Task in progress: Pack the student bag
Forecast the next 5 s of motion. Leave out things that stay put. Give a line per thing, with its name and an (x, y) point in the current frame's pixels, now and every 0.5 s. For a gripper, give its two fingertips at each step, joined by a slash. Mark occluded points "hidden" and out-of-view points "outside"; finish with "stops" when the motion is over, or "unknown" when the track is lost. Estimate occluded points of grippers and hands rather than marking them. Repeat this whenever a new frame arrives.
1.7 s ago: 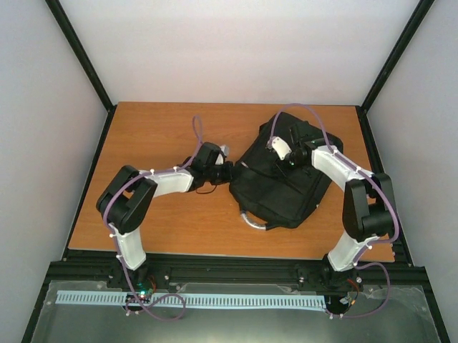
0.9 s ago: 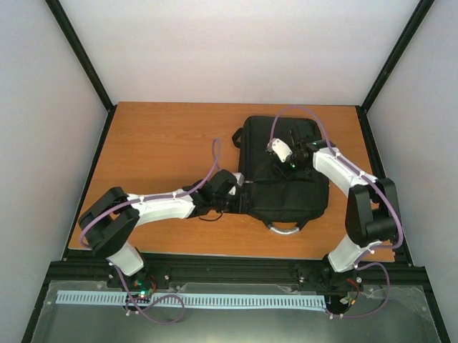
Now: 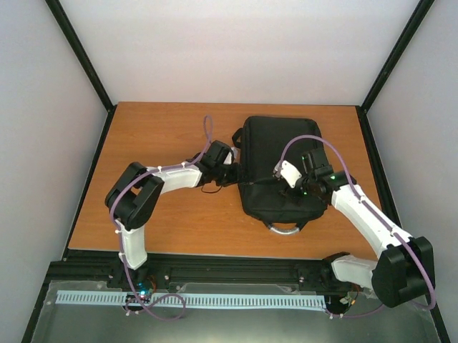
robot's left gripper: (241, 180)/(248, 178) (250, 181)/(250, 181) (258, 181)/(258, 181) stops
robot's right gripper: (280, 193)/(284, 187) (265, 192)/(270, 182) (259, 191)/(263, 179) (260, 187)/(263, 178) (262, 182)/(263, 180) (262, 188)/(265, 181) (260, 187)/(261, 186) (261, 191)/(264, 185) (260, 192)/(262, 188) (263, 185)/(264, 184) (263, 193)/(266, 185)

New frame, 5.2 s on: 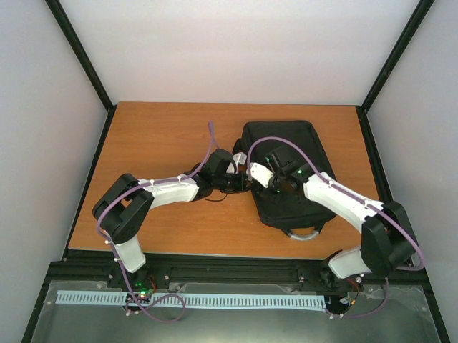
robot's left gripper: (257, 185)/(257, 185) (256, 184)/(256, 184) (255, 183)/(255, 183) (250, 184)/(250, 184) (247, 184)/(247, 184) (247, 184)/(247, 184) (246, 184)/(246, 184) (232, 180)/(246, 178) (212, 150)/(236, 152) (168, 146)/(198, 147) (170, 151)/(199, 153)
robot's right gripper: (259, 193)/(263, 185) (261, 184)/(261, 184) (275, 183)/(275, 182) (291, 177)/(291, 177) (309, 177)/(309, 177) (324, 178)/(324, 178) (325, 180)/(326, 180) (319, 180)/(327, 175) (324, 155)/(349, 146) (339, 129)/(368, 129) (335, 144)/(362, 147)

